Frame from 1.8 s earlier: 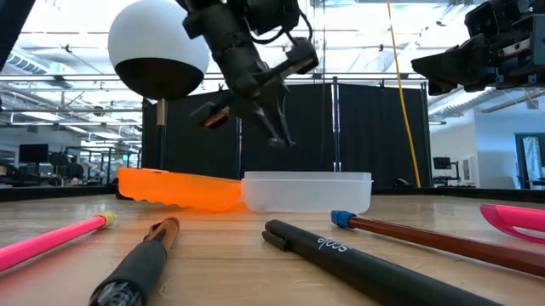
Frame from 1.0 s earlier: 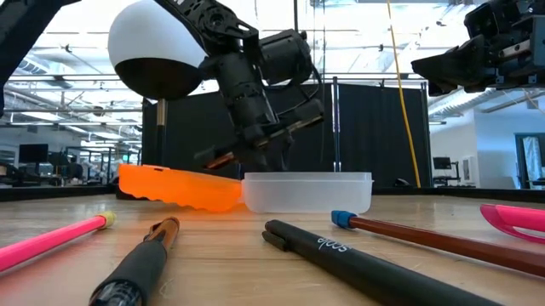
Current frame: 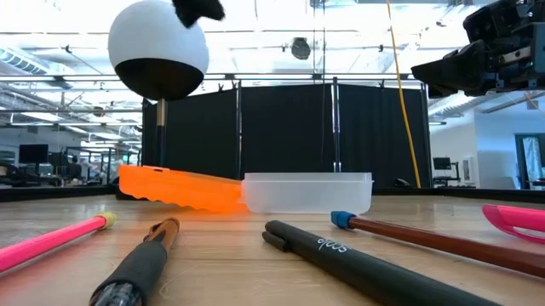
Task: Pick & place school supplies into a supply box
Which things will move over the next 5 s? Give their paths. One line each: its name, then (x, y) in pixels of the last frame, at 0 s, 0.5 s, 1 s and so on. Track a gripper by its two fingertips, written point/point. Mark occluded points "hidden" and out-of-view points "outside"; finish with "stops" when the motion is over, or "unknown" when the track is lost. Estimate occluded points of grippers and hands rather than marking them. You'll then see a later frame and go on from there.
pink pen with clip: (521, 222) (521, 222) (521, 222) (521, 222) (521, 222) (521, 222) (521, 222) (521, 222) (501, 226) (467, 51) (353, 7)
robot's left gripper: (221, 16)/(219, 12) (146, 21)/(146, 20) (128, 61)/(128, 61) (139, 76)/(138, 76) (144, 56)/(142, 56) (137, 40)/(137, 40) stops
robot's right gripper: (413, 64)/(413, 64) (412, 61)/(412, 61) (410, 53)/(410, 53) (383, 4)/(383, 4) outside outside outside outside outside (495, 26)/(498, 29) (343, 5)/(346, 7)

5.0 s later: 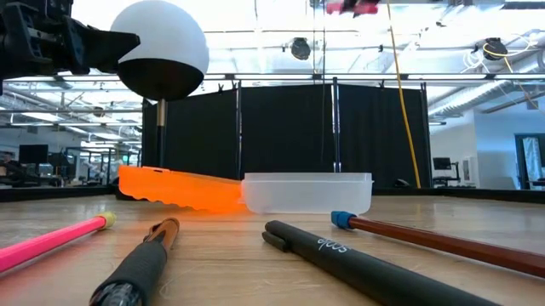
pink pen with clip: (353, 7) (308, 76) (308, 159) (319, 168) hidden hidden hidden hidden hidden hidden hidden
robot's left gripper: (138, 38)/(135, 37) (138, 38)/(135, 37) (138, 42)/(136, 41) (138, 42)/(136, 41) (138, 42)/(136, 41) (139, 48)/(136, 47) (139, 49)/(136, 48) (139, 51)/(136, 49) (148, 68)/(147, 67) (153, 90)/(153, 88) (169, 47)/(169, 46)
robot's right gripper: (343, 5)/(346, 7) (304, 76)/(307, 77) (303, 157)/(306, 159) (315, 166)/(317, 168) (320, 196)/(323, 198) (302, 185)/(315, 194) (306, 137)/(318, 148) (330, 27)/(329, 30) (382, 30)/(382, 30) (409, 65)/(409, 65) (418, 65)/(418, 65)

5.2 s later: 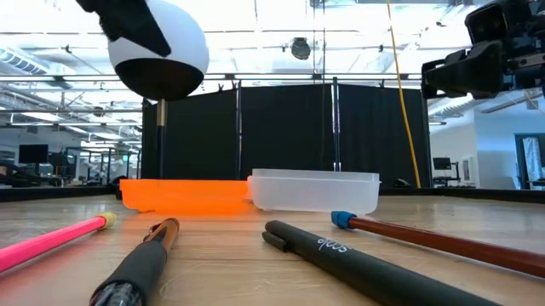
pink pencil with yellow eraser: (51, 240) (51, 240) (51, 240) (51, 240) (51, 240) (50, 240) (48, 240) (71, 215) (181, 111) (263, 114) (289, 128)
robot's left gripper: (170, 52)/(170, 52) (199, 80)/(190, 79) (169, 135)/(127, 137) (153, 150)/(103, 152) (140, 193)/(87, 198) (130, 211)/(78, 215) (102, 246)/(72, 248) (114, 217)/(103, 218) (193, 104)/(189, 106) (273, 98)/(269, 100) (291, 134)/(287, 136)
robot's right gripper: (424, 59)/(424, 59) (424, 58)/(424, 58) (423, 56)/(423, 56) (424, 60)/(424, 60) (425, 63)/(425, 63) (426, 64)/(426, 64) (427, 67)/(427, 67) stops

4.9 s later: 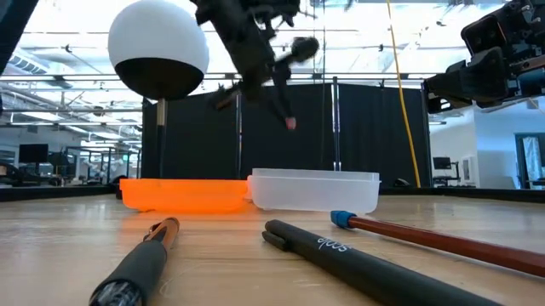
pink pencil with yellow eraser: (290, 122) (287, 154) hidden hidden hidden hidden hidden hidden hidden hidden hidden
robot's left gripper: (292, 120)/(289, 122) (293, 154)/(290, 156) (288, 172)/(284, 174) (285, 185)/(281, 186) (290, 182)/(278, 187) (288, 122)/(275, 130) outside outside (138, 54)/(138, 54) (134, 85)/(132, 85) (141, 75)/(139, 74)
robot's right gripper: (427, 69)/(427, 69) (428, 76)/(428, 76) (428, 77)/(428, 77) (428, 80)/(428, 80) (428, 80)/(428, 80) (429, 81)/(429, 81) (426, 76)/(426, 76) (425, 72)/(425, 72) (426, 76)/(426, 76) (407, 46)/(407, 46) (382, 13)/(382, 13)

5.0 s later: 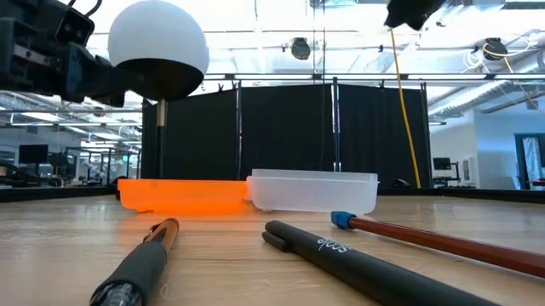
red-brown pencil with blue eraser: (445, 242) (445, 242) (445, 242) (445, 242) (445, 242) (449, 235) (439, 117) (317, 69) (299, 139) hidden hidden
robot's left gripper: (141, 75)/(139, 74) (142, 63)/(140, 62) (137, 75)/(135, 73) (137, 70)/(135, 69) (137, 68)/(136, 67) (138, 68)/(136, 66) (136, 70)/(134, 69) (136, 72)/(134, 71) (135, 78)/(133, 77) (134, 83)/(132, 81) (135, 83)/(133, 81)
robot's right gripper: (382, 13)/(382, 13) (347, 71)/(349, 74) (320, 152)/(351, 167) (318, 168)/(348, 181) (349, 251)/(374, 252) (394, 258)/(397, 258) (339, 143)/(340, 144) (269, 55)/(270, 56) (277, 132)/(278, 133) (300, 164)/(301, 165) (306, 183)/(307, 184)

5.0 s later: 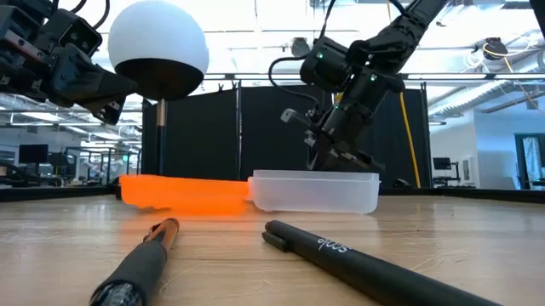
orange pen with black grip: (139, 266) (139, 266) (139, 266) (139, 266) (139, 266) (139, 266) (139, 266) (139, 266) (135, 266) (113, 268) (147, 215)
robot's left gripper: (135, 83)/(133, 81) (135, 83)/(133, 82) (134, 88)/(132, 87) (149, 104)/(148, 104) (161, 82)/(160, 81) (175, 106)/(172, 105) (234, 38)/(176, 38) (179, 94)/(30, 108) (205, 197)/(85, 227) (149, 276)/(92, 286) (121, 239)/(106, 242)
robot's right gripper: (306, 183)/(307, 184) (299, 178)/(312, 184) (298, 111)/(306, 118) (350, 69)/(350, 72) (393, 85)/(393, 85) (400, 82)/(399, 82) (394, 60)/(394, 60) (394, 62)/(394, 62) (395, 71)/(395, 71) (396, 78)/(396, 78) (396, 79)/(396, 79)

